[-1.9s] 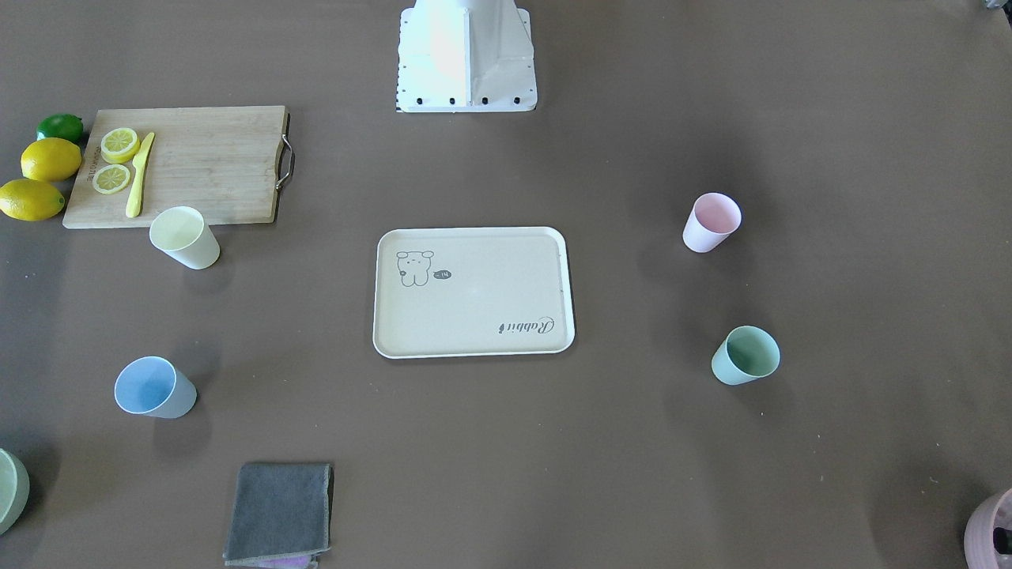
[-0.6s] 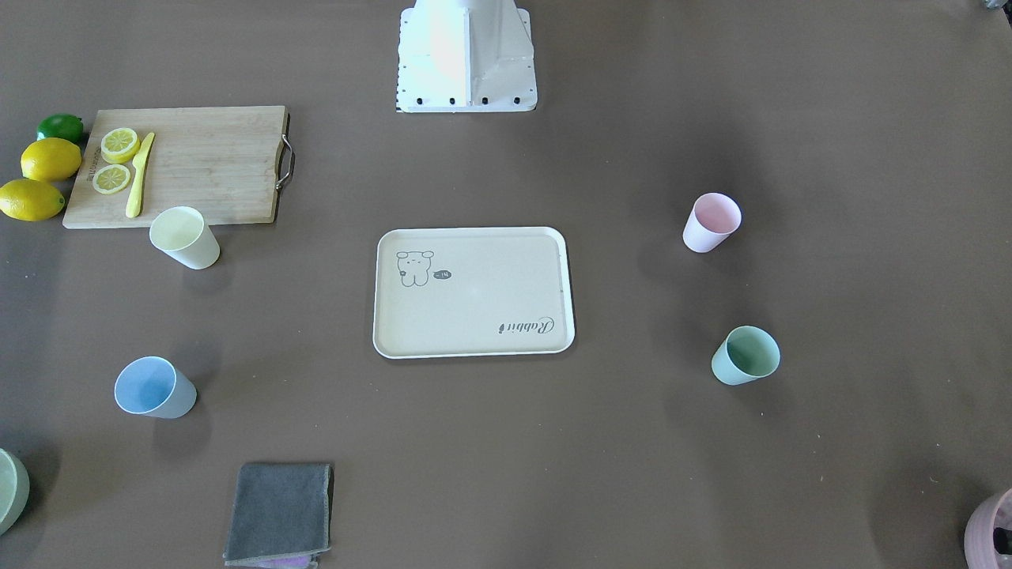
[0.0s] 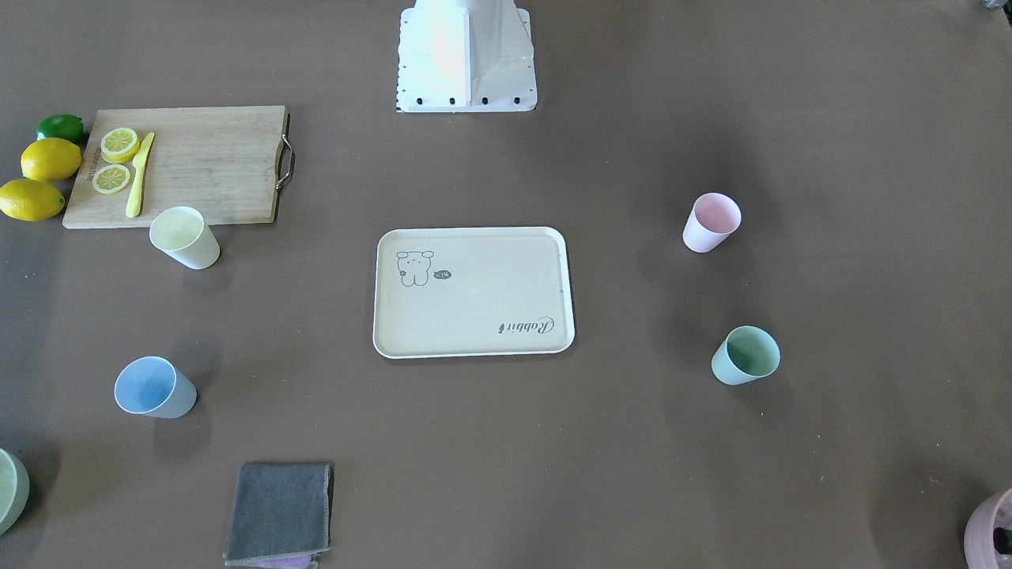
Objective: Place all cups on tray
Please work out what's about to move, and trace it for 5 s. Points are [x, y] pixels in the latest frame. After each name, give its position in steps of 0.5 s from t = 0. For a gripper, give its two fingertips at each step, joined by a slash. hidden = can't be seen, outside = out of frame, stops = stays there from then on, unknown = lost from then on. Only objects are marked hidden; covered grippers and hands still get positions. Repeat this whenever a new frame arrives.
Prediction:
cream cup: [185, 237] [185, 237] [185, 237] [185, 237] [185, 237] [188, 237] [191, 237] [250, 242] [321, 248] [362, 246] [387, 244]
pink cup: [712, 221] [712, 221] [712, 221] [712, 221] [712, 221] [712, 221] [712, 221] [712, 221] [712, 221] [695, 223] [656, 228]
robot's left gripper: outside outside outside/[1005, 213] [961, 228]/[907, 223] [923, 229]/[868, 225] [920, 226]/[865, 222] [891, 223]/[838, 219] [814, 218]/[765, 214] [770, 218]/[727, 213] [741, 226]/[725, 225] [680, 231]/[679, 231]
robot's right gripper: outside outside outside [112, 252]/[50, 261] [171, 243]/[115, 254] [174, 235]/[127, 244] [166, 237]/[158, 239] [210, 247]/[208, 247] [298, 252]/[297, 252] [346, 252]/[345, 253] [367, 244]/[366, 244]

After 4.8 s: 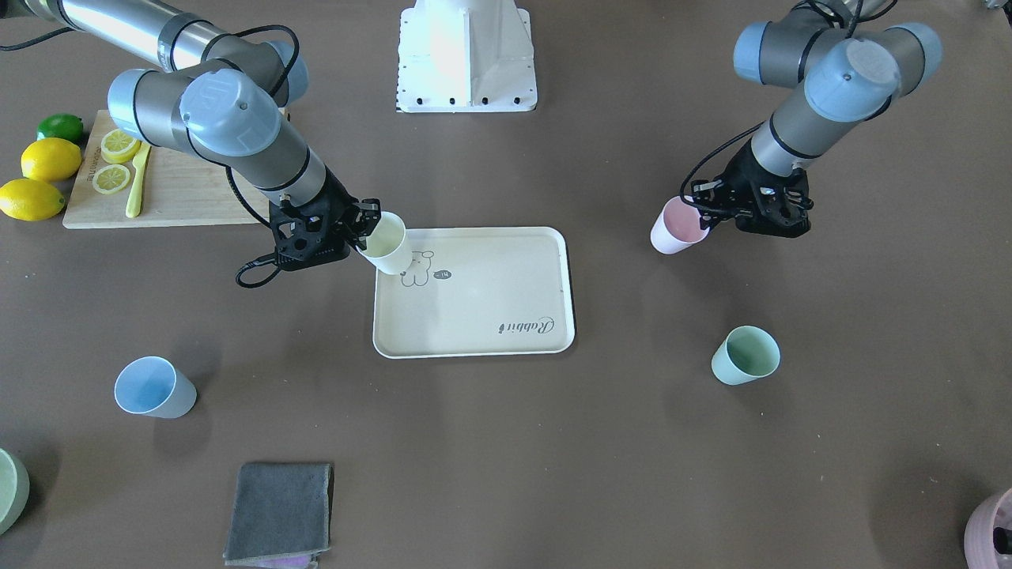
pink cup: [680, 224] [605, 237] [547, 247] stops
blue cup: [155, 387] [155, 387] [155, 387] [155, 387] [155, 387] [160, 385] [168, 381] [253, 351] [353, 315] [414, 294] [421, 292]
green cup: [745, 356] [745, 356] [745, 356] [745, 356] [745, 356] [745, 356] [745, 356] [745, 356] [745, 356] [736, 350] [687, 335]
robot's left gripper: [704, 228]/[703, 228] [620, 240]/[618, 240] [563, 250]/[561, 250] [581, 254]/[547, 253] [675, 294]/[614, 294] [712, 308]/[650, 308] [790, 322]/[726, 318] [861, 348]/[797, 343] [803, 348]/[749, 345] [766, 349]/[751, 348] [705, 335]/[703, 335]
robot's right gripper: [362, 246]/[360, 246] [374, 244]/[371, 244] [357, 260]/[314, 269] [222, 329]/[158, 341] [156, 375]/[89, 381] [155, 376]/[98, 380] [143, 380]/[137, 380] [243, 365]/[241, 365] [355, 313]/[353, 313] [394, 291]/[392, 292] [413, 290]/[386, 293]

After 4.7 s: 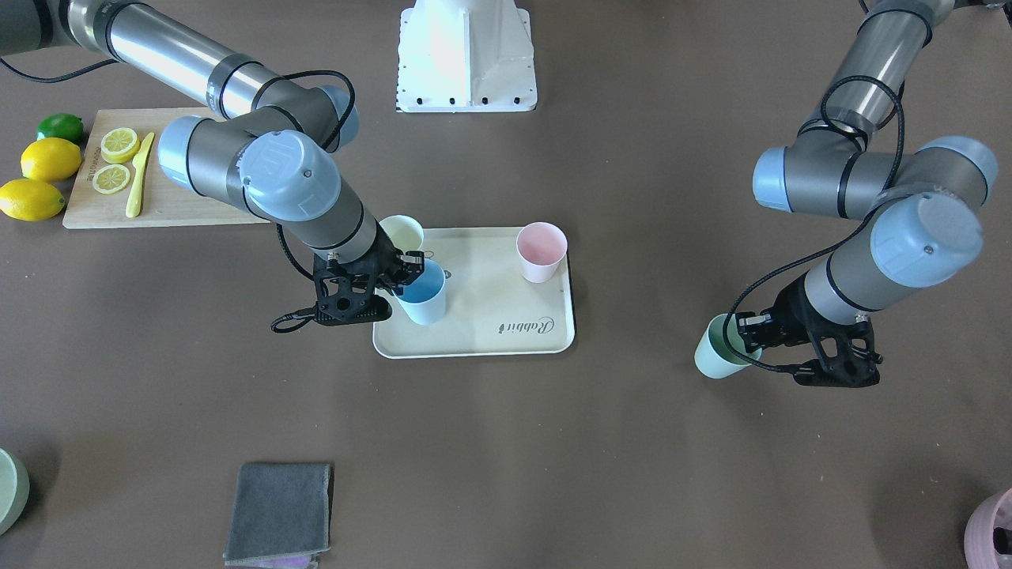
green cup: [729, 346] [659, 328] [590, 311] [525, 294] stops
robot's left gripper: [749, 349]/[748, 348] [655, 321]/[654, 321] [562, 297]/[560, 297] [545, 294]/[543, 294] [558, 296]/[529, 296] [682, 313]/[620, 310] [937, 335]/[865, 323] outside outside outside outside
robot's right gripper: [398, 290]/[396, 290] [412, 296]/[368, 300] [359, 319]/[297, 326] [324, 329]/[262, 335] [303, 335]/[240, 341] [207, 359]/[138, 368] [44, 368]/outside outside outside outside outside

